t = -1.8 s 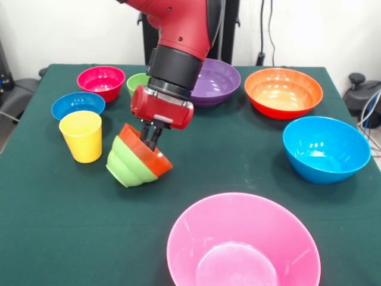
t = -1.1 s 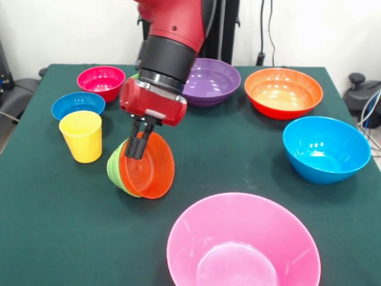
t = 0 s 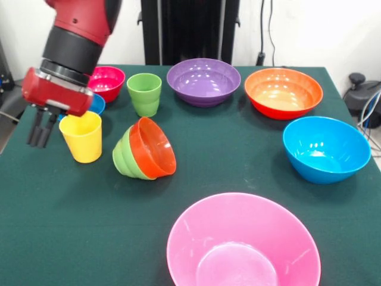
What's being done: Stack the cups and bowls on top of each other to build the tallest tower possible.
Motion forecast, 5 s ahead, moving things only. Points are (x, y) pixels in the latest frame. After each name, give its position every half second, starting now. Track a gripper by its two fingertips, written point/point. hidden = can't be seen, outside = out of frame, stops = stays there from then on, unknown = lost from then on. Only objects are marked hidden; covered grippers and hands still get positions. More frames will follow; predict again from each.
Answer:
small orange bowl: (151, 148) (151, 148) (151, 150) (151, 152) (144, 145) (132, 131) (135, 128) (142, 130) (142, 132) (140, 128) (151, 127)
light green bowl: (133, 153) (133, 153) (133, 154) (133, 156) (131, 153) (130, 146) (132, 143) (136, 143) (140, 145) (142, 144) (150, 143)
gripper: (40, 155)/(40, 155) (118, 162)/(118, 162) (180, 160)/(180, 160) (164, 156)/(164, 156) (131, 153)/(131, 153) (130, 155)/(130, 155) (133, 151)/(133, 151) (139, 146)/(139, 146) (121, 130)/(121, 130) (103, 119)/(103, 119) (99, 121)/(99, 121)

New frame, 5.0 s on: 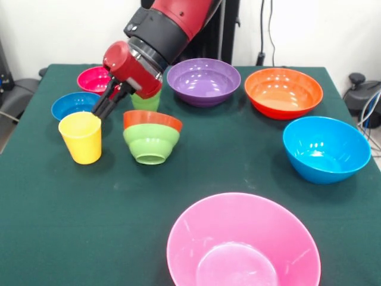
small orange bowl: (152, 127) (138, 129) stops
light green bowl: (151, 143) (139, 144) stops
gripper: (98, 123)/(98, 123) (102, 133)/(102, 133) (118, 127)/(118, 127) (134, 123)/(134, 123) (137, 115)/(137, 115) (133, 101)/(133, 101) (134, 103)/(134, 103) (136, 112)/(136, 112) (138, 121)/(138, 121) (141, 123)/(141, 123) (144, 119)/(144, 119)

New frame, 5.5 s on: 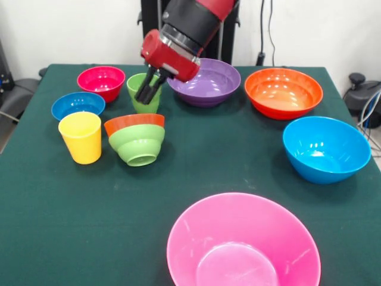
small orange bowl: (135, 129) (135, 129) (135, 129) (135, 129) (135, 129) (129, 130) (127, 123) stops
gripper: (139, 104)/(139, 104) (122, 88)/(122, 88) (122, 93)/(122, 93) (146, 105)/(146, 105) (152, 118)/(152, 118) (143, 120)/(143, 120) (134, 116)/(134, 116) (135, 103)/(135, 103) (135, 100)/(135, 100) (136, 105)/(136, 105) (140, 114)/(140, 114)

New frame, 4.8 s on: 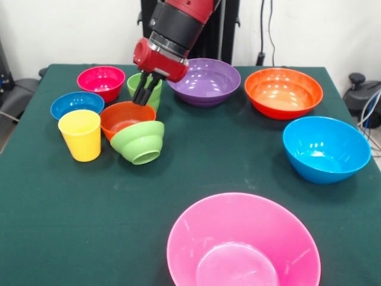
light green bowl: (138, 142) (138, 142) (138, 142) (138, 142) (139, 144) (147, 158) (148, 165) stops
gripper: (138, 110)/(138, 110) (143, 119)/(143, 119) (142, 126)/(142, 126) (134, 127)/(134, 127) (140, 135)/(140, 135) (151, 144)/(151, 144) (150, 145)/(150, 145) (149, 148)/(149, 148) (147, 139)/(147, 139) (138, 124)/(138, 124) (129, 139)/(125, 138)

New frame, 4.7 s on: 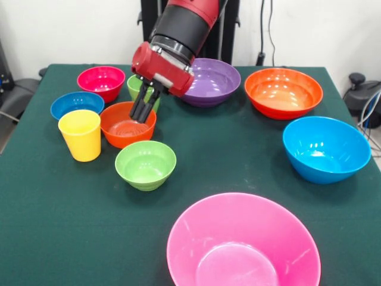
small orange bowl: (127, 125) (127, 125) (128, 126) (129, 131) (133, 132) (138, 130) (132, 131) (132, 128) (133, 114) (129, 100) (121, 92)
light green bowl: (146, 166) (145, 165) (139, 161) (128, 169) stops
gripper: (137, 129)/(137, 129) (136, 146)/(115, 138) (163, 148)/(144, 143) (177, 146)/(158, 141) (180, 146)/(160, 140) (169, 139)/(169, 139) (160, 135)/(160, 135) (162, 129)/(162, 129) (164, 112)/(164, 112) (159, 97)/(159, 97) (154, 94)/(154, 94)

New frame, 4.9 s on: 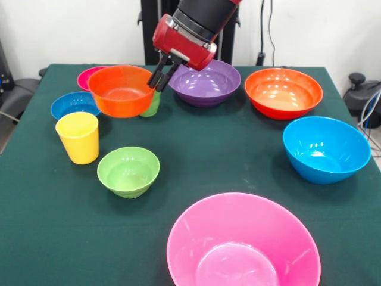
small orange bowl: (122, 91) (112, 98) (95, 104) (90, 110) (96, 122) (107, 137) (116, 151) (124, 162) (127, 162) stops
gripper: (154, 94)/(154, 94) (148, 100)/(148, 100) (135, 106)/(135, 106) (134, 110)/(134, 110) (139, 124)/(139, 124) (150, 144)/(150, 144) (157, 157)/(157, 157) (165, 166)/(165, 166) stops

